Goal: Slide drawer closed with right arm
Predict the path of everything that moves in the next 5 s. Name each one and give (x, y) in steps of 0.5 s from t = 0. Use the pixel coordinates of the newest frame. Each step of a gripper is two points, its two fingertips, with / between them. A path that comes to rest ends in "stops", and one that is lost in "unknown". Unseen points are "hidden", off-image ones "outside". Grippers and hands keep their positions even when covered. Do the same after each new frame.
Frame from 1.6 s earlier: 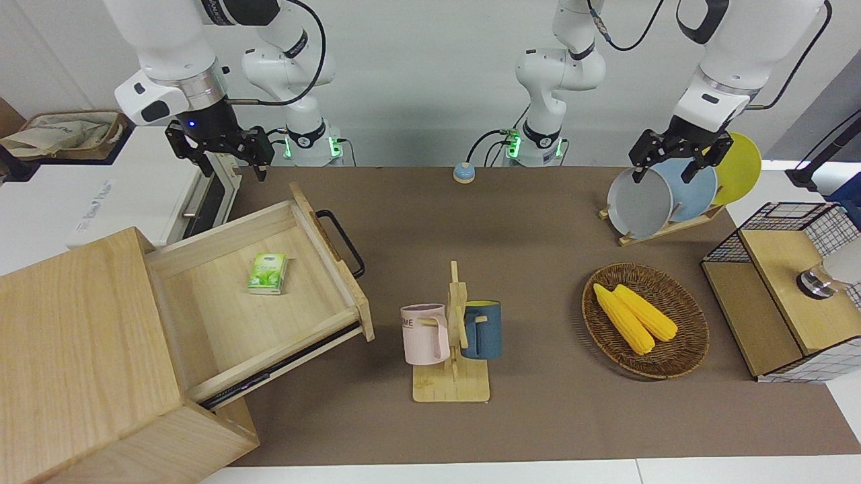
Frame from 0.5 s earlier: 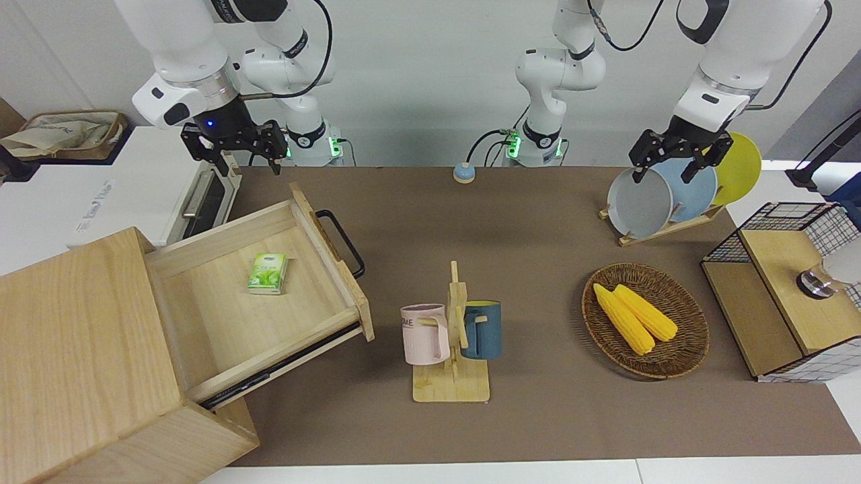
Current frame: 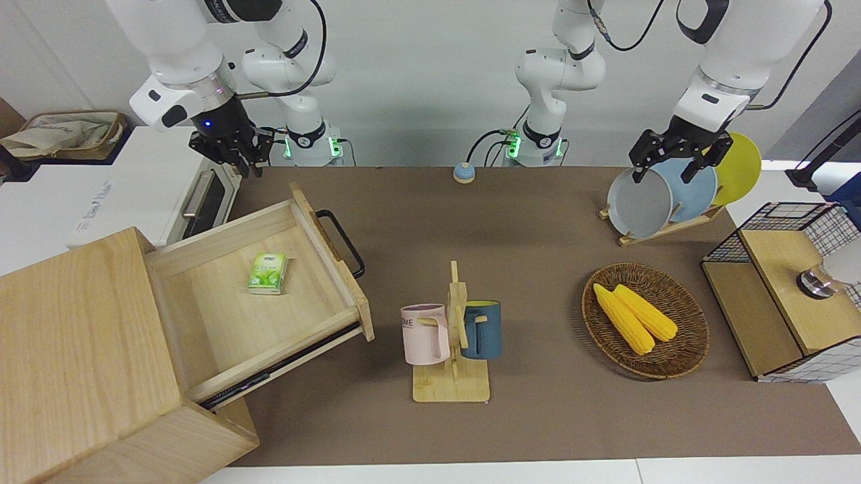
wooden drawer with black handle: (256, 294) (256, 294) (256, 294) (256, 294) (256, 294) (256, 294) (256, 294) (256, 294) (248, 298) (229, 306) (206, 317)
small green packet: (268, 273) (268, 273) (268, 273) (268, 273) (268, 273) (268, 273) (268, 273) (268, 273) (259, 276) (238, 286) (212, 297)
robot's right gripper: (247, 175)/(261, 174) (260, 168)/(260, 168) (309, 162)/(309, 162) (365, 169)/(366, 169) (378, 201)/(379, 201) (382, 227)/(382, 227) (379, 241)/(379, 241) (365, 247)/(365, 247) (355, 254)/(355, 254) (335, 260)/(335, 260) (309, 267)/(309, 267)

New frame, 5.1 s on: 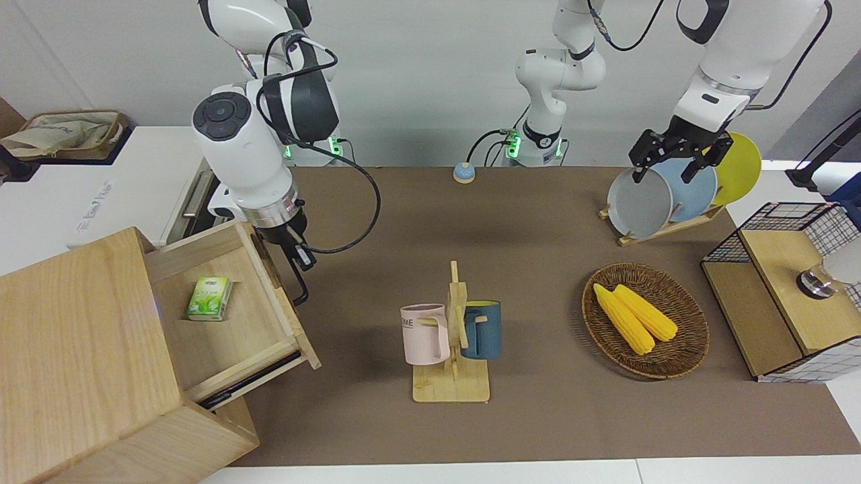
wooden drawer with black handle: (203, 319) (187, 327) (171, 335) (153, 344) (131, 355) (120, 360) stops
small green packet: (209, 298) (192, 306) (176, 314) (165, 320) hidden hidden hidden hidden hidden hidden hidden
robot's right gripper: (307, 267)/(307, 267) (295, 270)/(295, 271) (273, 273)/(273, 274) (253, 278)/(254, 278) (225, 281)/(226, 281) (213, 280)/(214, 281) (213, 280)/(213, 280) (237, 281)/(237, 281) (286, 252)/(286, 252) (285, 193)/(286, 193) (252, 174)/(252, 174)

